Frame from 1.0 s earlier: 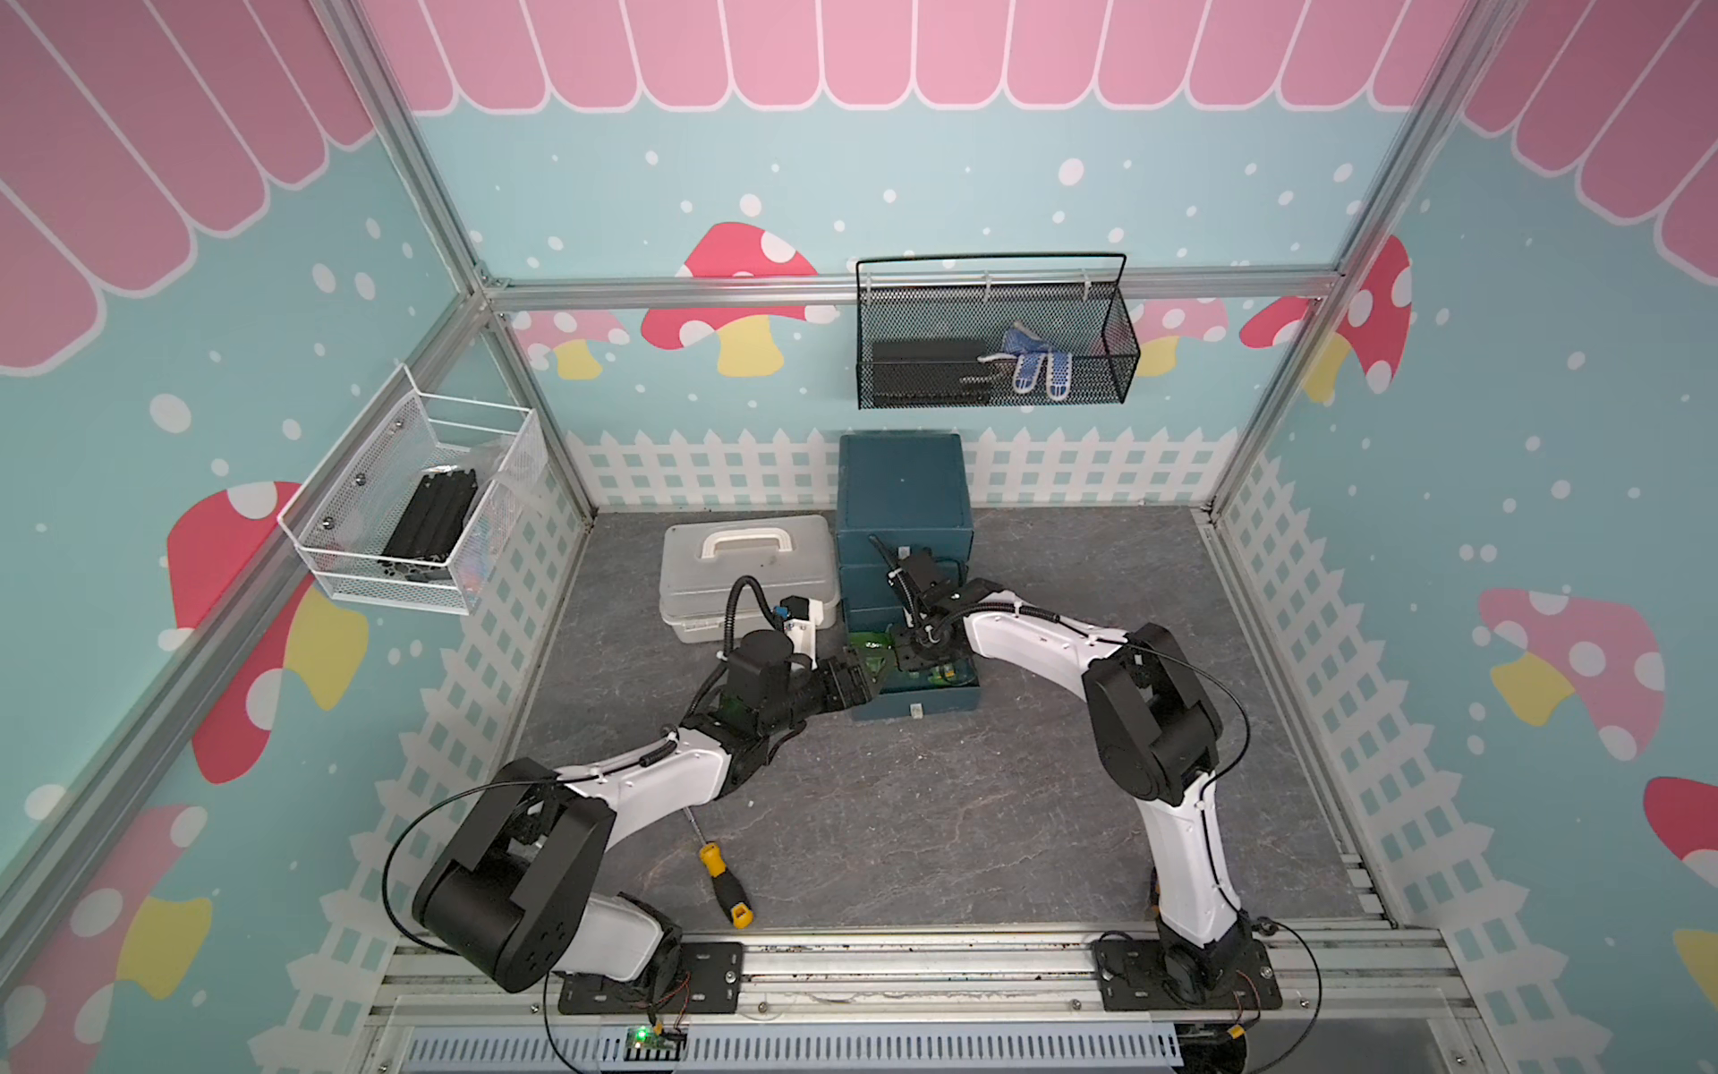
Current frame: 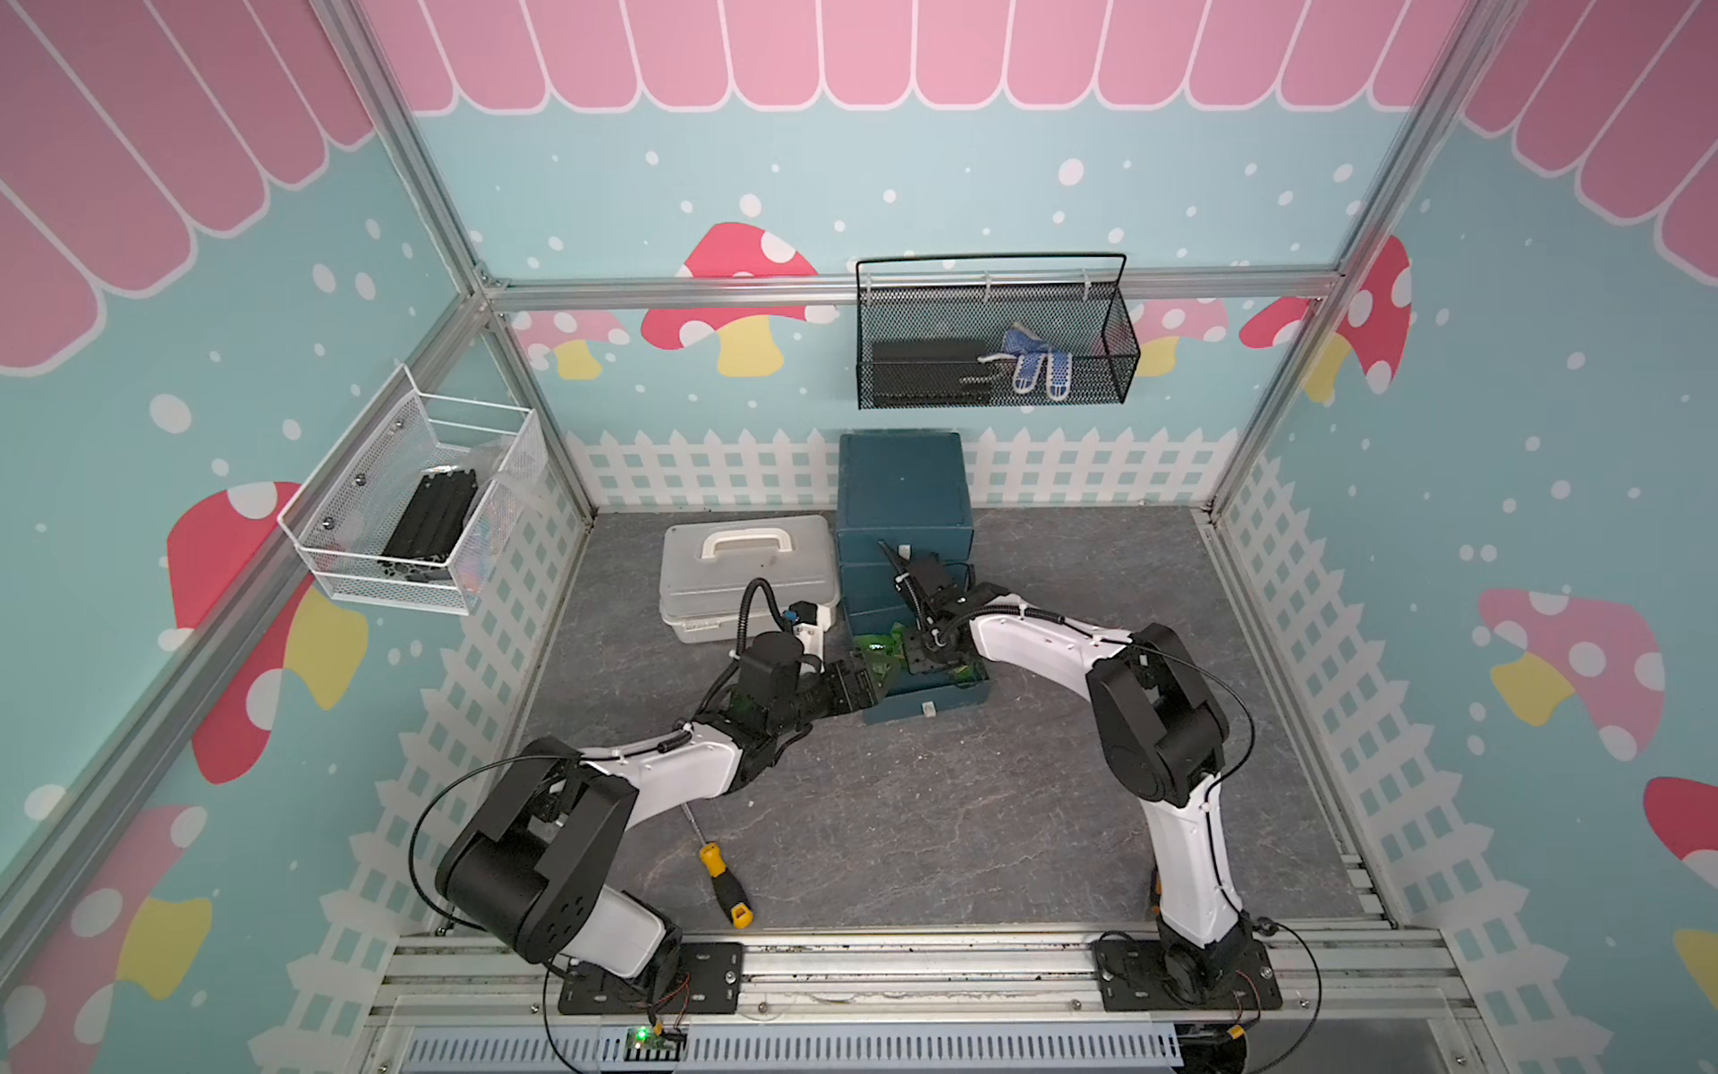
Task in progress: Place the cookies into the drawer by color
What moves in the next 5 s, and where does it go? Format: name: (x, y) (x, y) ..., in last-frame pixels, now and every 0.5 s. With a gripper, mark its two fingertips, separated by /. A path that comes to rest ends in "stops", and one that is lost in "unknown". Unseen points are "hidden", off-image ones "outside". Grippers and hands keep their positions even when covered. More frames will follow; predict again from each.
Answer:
teal drawer: (918, 671) (918, 671) (918, 671) (917, 668) (916, 665) (910, 654) (902, 632) (902, 616) (902, 605) stops
green cookie packets: (902, 655) (904, 656) (907, 658) (903, 654) (899, 649) (890, 637) (891, 616) (902, 607) hidden hidden hidden
left gripper: (883, 695)/(875, 674) (887, 670)/(879, 647) (891, 644)/(882, 620) (879, 592)/(871, 567) (863, 534)/(857, 507) (855, 510)/(850, 483) (854, 510)/(848, 483) (854, 511)/(848, 484) (854, 514)/(848, 487) (857, 526)/(854, 496) (830, 595)/(827, 553)
right gripper: (918, 661)/(937, 658) (924, 661)/(941, 657) (930, 661)/(944, 655) (920, 692)/(934, 682) (905, 731)/(921, 717) (890, 725)/(906, 710) (879, 691)/(895, 678) (871, 669)/(887, 656) (869, 650)/(885, 637) (885, 639)/(916, 605) (965, 656)/(1031, 603)

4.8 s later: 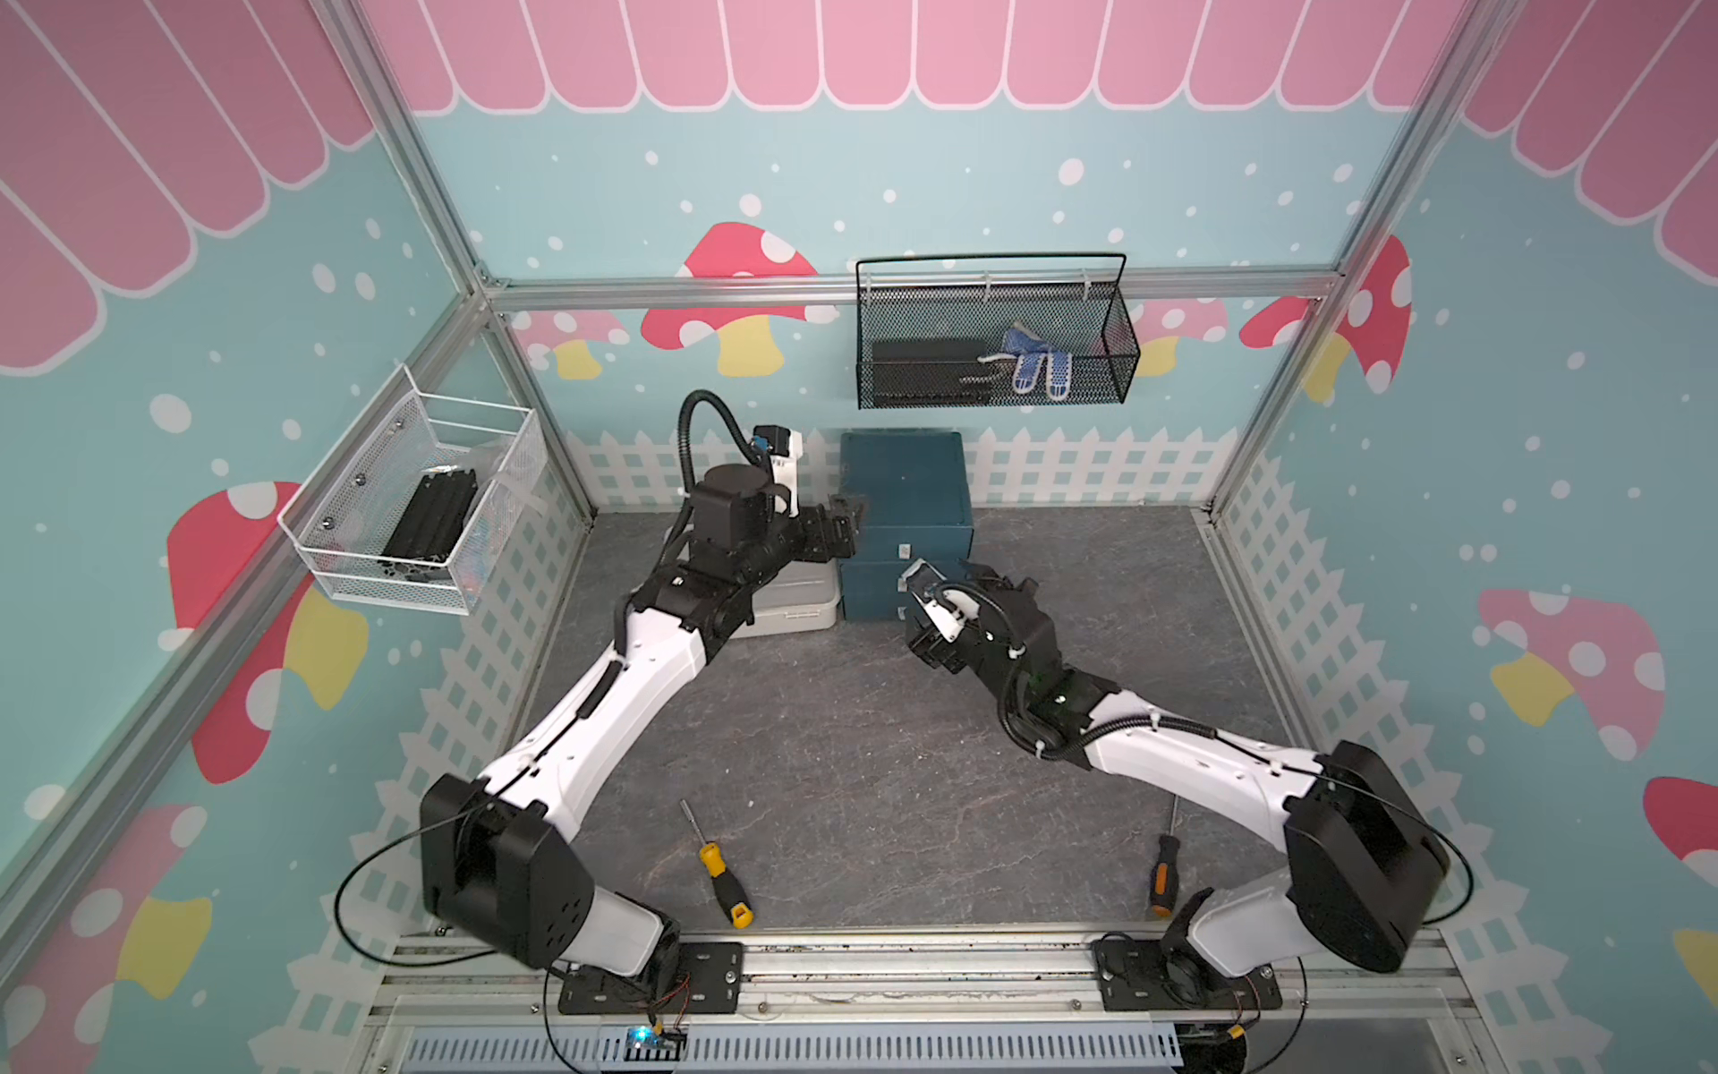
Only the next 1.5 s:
left gripper: (862, 542)/(862, 507) (781, 674)/(776, 620) (749, 679)/(744, 635) (730, 682)/(725, 644)
right gripper: (913, 639)/(966, 575) (1044, 682)/(1127, 644) (1079, 669)/(1166, 649) (1101, 661)/(1189, 652)

